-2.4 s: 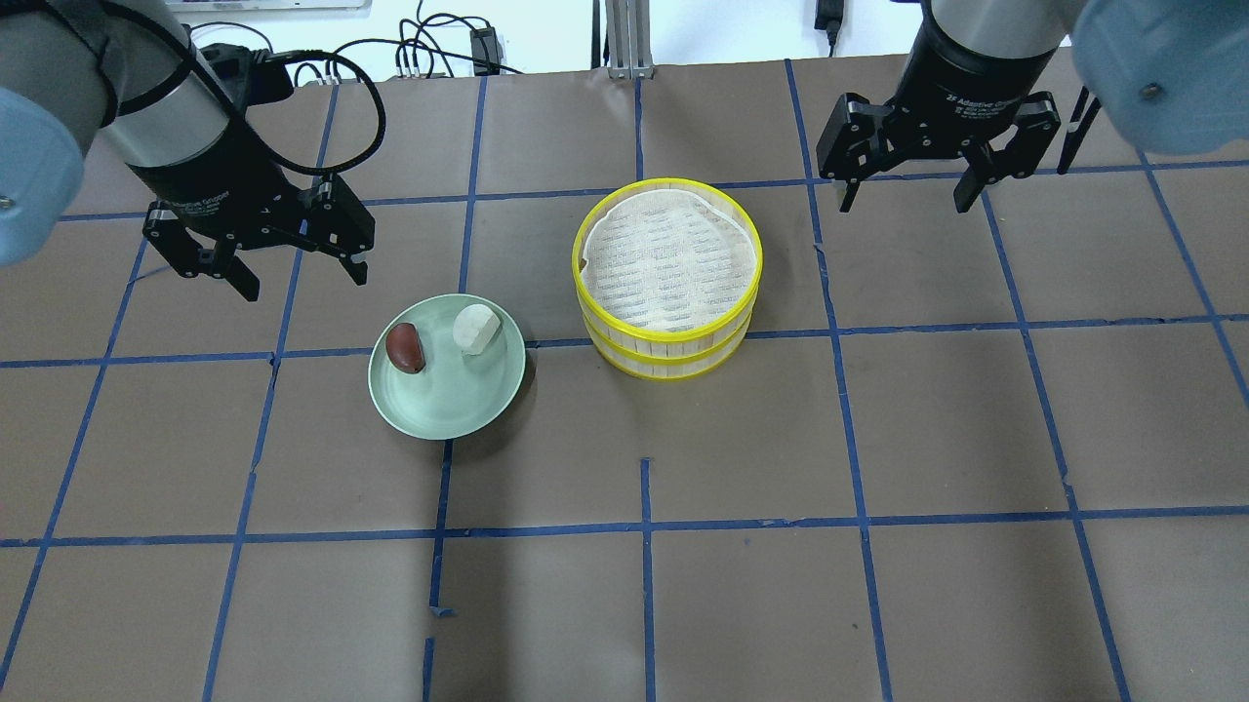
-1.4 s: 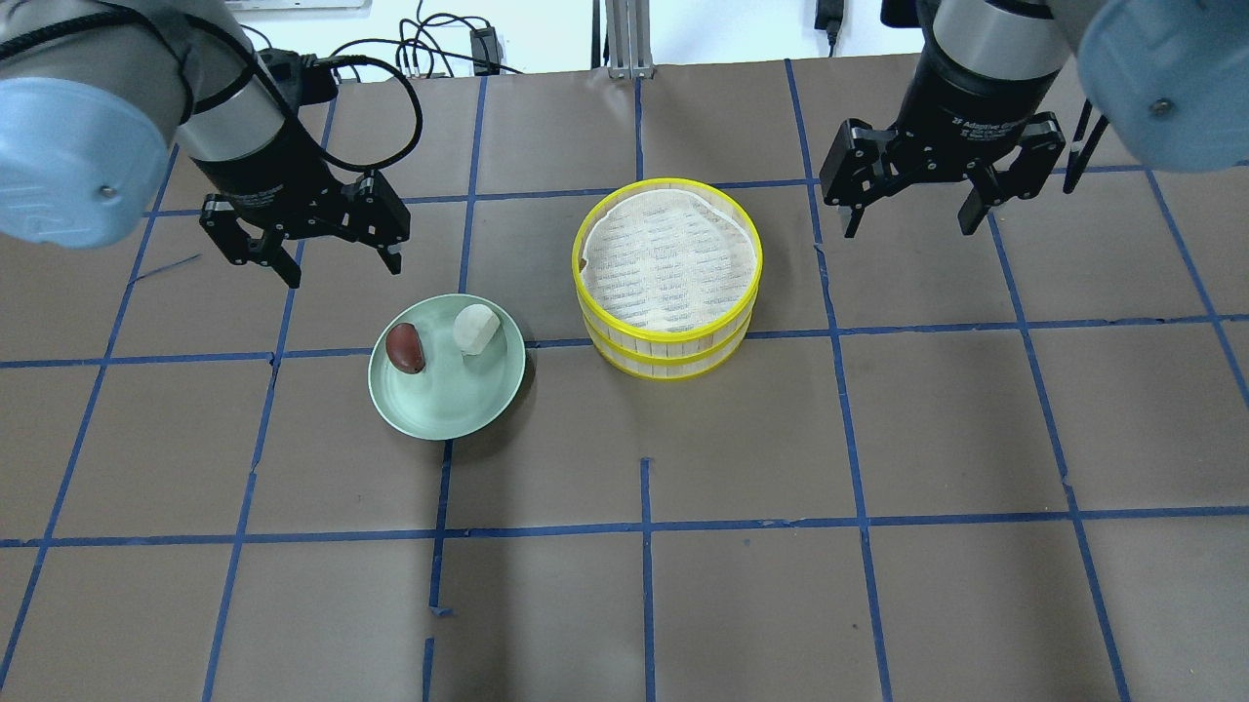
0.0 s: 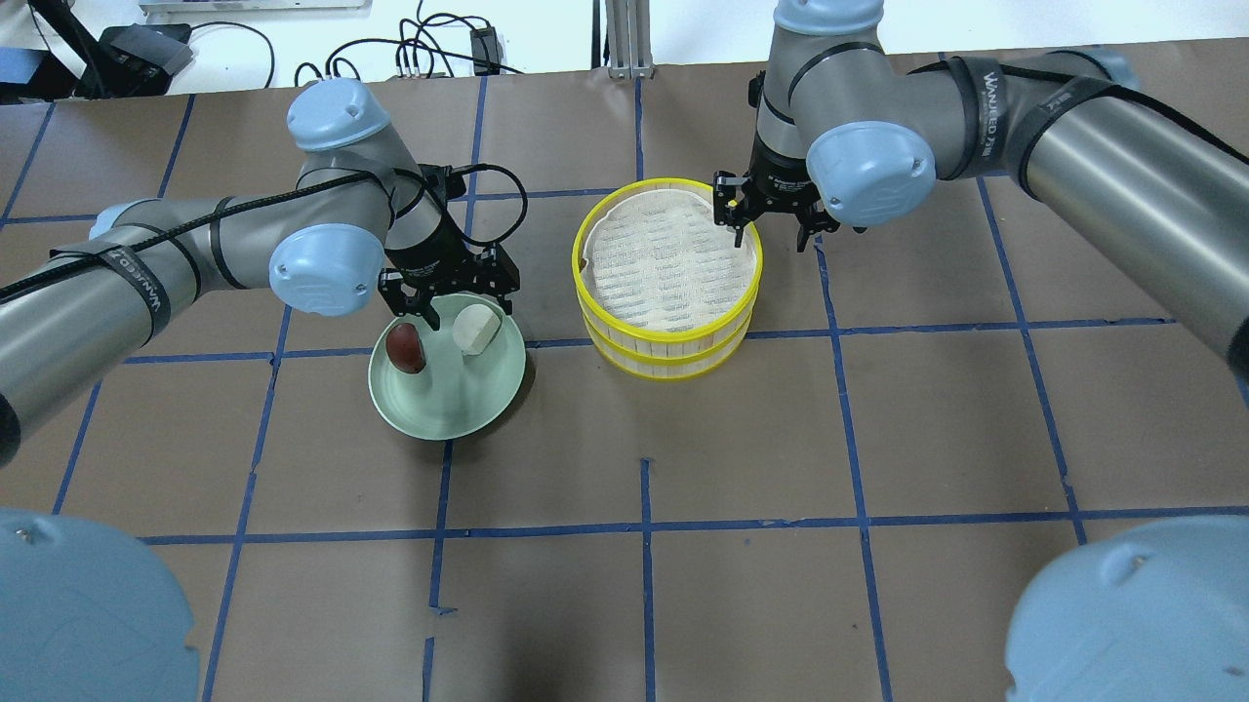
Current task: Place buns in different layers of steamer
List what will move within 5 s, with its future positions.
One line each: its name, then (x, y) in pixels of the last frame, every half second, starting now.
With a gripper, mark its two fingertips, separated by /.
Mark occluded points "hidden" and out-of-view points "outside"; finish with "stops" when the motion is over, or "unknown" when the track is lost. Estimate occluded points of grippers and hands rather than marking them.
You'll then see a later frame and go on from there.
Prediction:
white bun: (474, 328) (475, 328) (479, 322) (480, 302) (520, 274) (601, 251) (660, 261) (694, 254) (705, 253) hidden hidden
yellow steamer layer with white liner: (667, 269) (669, 266) (687, 247) (725, 220) (848, 206) (893, 213) (904, 213) (907, 222) (908, 222) (815, 215) (755, 223)
robot's left gripper: (441, 326)/(507, 311) (451, 333)/(510, 319) (471, 333)/(497, 327) (474, 303)/(480, 302) (511, 274)/(517, 273) (597, 251)/(602, 248) (630, 264)/(652, 248) (590, 258)/(653, 223) (488, 240)/(559, 228) (399, 241)/(477, 234) (365, 236)/(450, 231)
robot's right gripper: (742, 239)/(799, 243) (748, 255)/(783, 258) (764, 255)/(771, 256) (819, 216)/(827, 216) (954, 188)/(961, 187) (983, 193)/(991, 192) (996, 192)/(1004, 191) (999, 199)/(1007, 198) (999, 202)/(1006, 201) (919, 202)/(927, 202) (796, 231)/(804, 231)

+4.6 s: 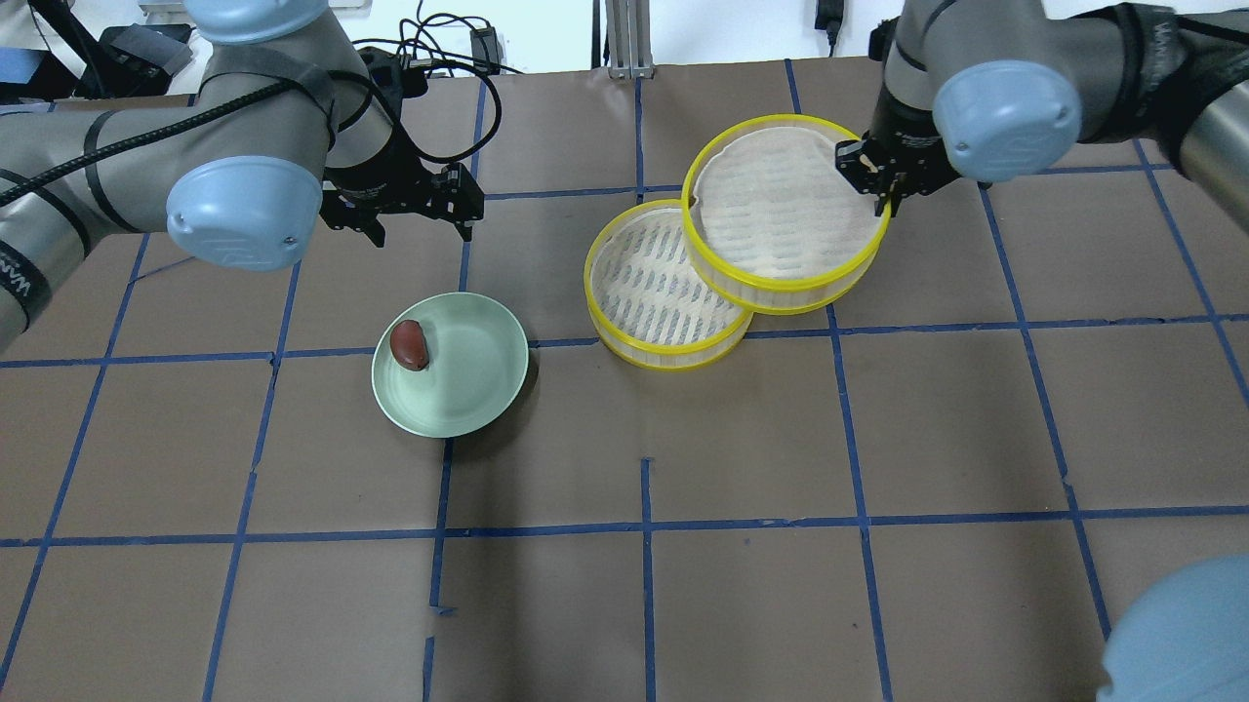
yellow steamer layer with white liner: (786, 213) (745, 226) (703, 240) (673, 251) (673, 258) stops
robot's left gripper: (388, 241)/(467, 235) (359, 240)/(445, 235) (361, 268)/(445, 264) (362, 302)/(439, 299) (365, 312)/(439, 306) (367, 311)/(440, 306) (369, 312)/(442, 307) (368, 310)/(441, 305) (381, 328)/(451, 323) (391, 346)/(455, 341) (403, 357)/(445, 354)
robot's right gripper: (882, 208)/(889, 208) (780, 238)/(787, 239) (763, 255)/(769, 256) (763, 265)/(770, 266) (763, 267)/(771, 268) (753, 263)/(780, 266) (764, 211)/(834, 215) (855, 164)/(944, 164) (865, 174)/(957, 174) (858, 186)/(949, 186) (853, 189)/(947, 189)

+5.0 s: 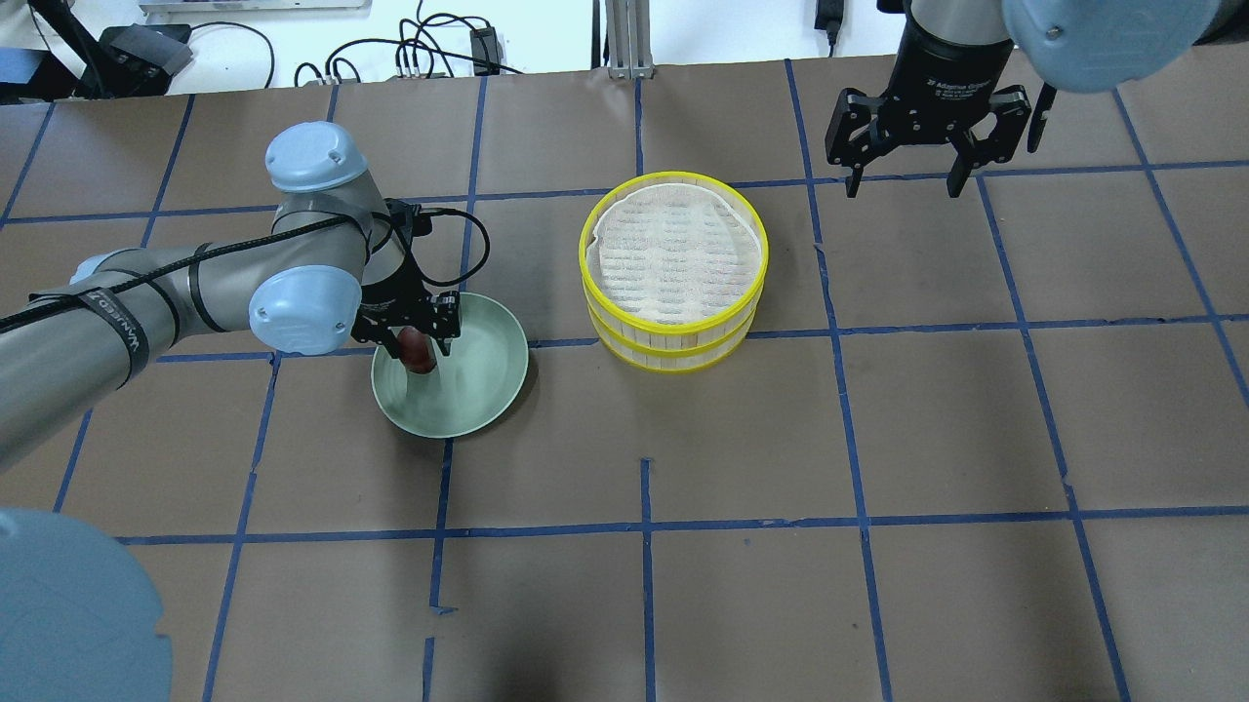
dark brown bun: (416, 349) (427, 327) (483, 234) (645, 224) (714, 270) stops
robot's left gripper: (405, 356)/(442, 354) (393, 312)/(399, 312) (469, 238)/(476, 236) (647, 211)/(655, 207) (647, 228)/(695, 204) (505, 204)/(587, 191) (379, 170)/(479, 168) (352, 157)/(460, 159) (389, 178)/(499, 187) (401, 222)/(503, 237) (399, 221)/(498, 242)
robot's right gripper: (853, 189)/(947, 188) (852, 187)/(947, 186) (852, 188)/(946, 188) (855, 180)/(950, 180) (860, 175)/(957, 174) (865, 173)/(964, 172) (867, 173)/(966, 171) (868, 175)/(966, 173) (867, 175)/(965, 172) (867, 177)/(965, 174) (865, 189)/(961, 184)

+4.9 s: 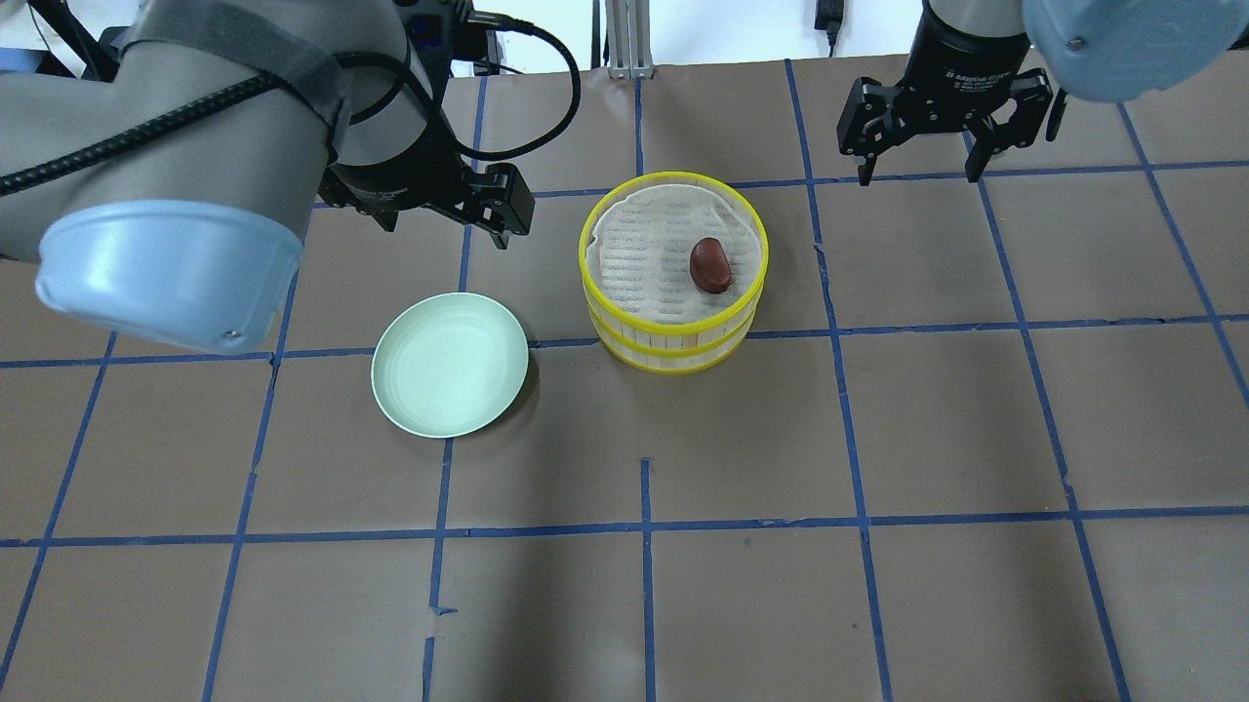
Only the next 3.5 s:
robot's left gripper: (401, 222)/(498, 243) (402, 223)/(502, 245) (395, 223)/(497, 245) (376, 254)/(479, 277) (338, 282)/(442, 303) (300, 288)/(406, 304) (270, 278)/(379, 293) (273, 270)/(381, 284)

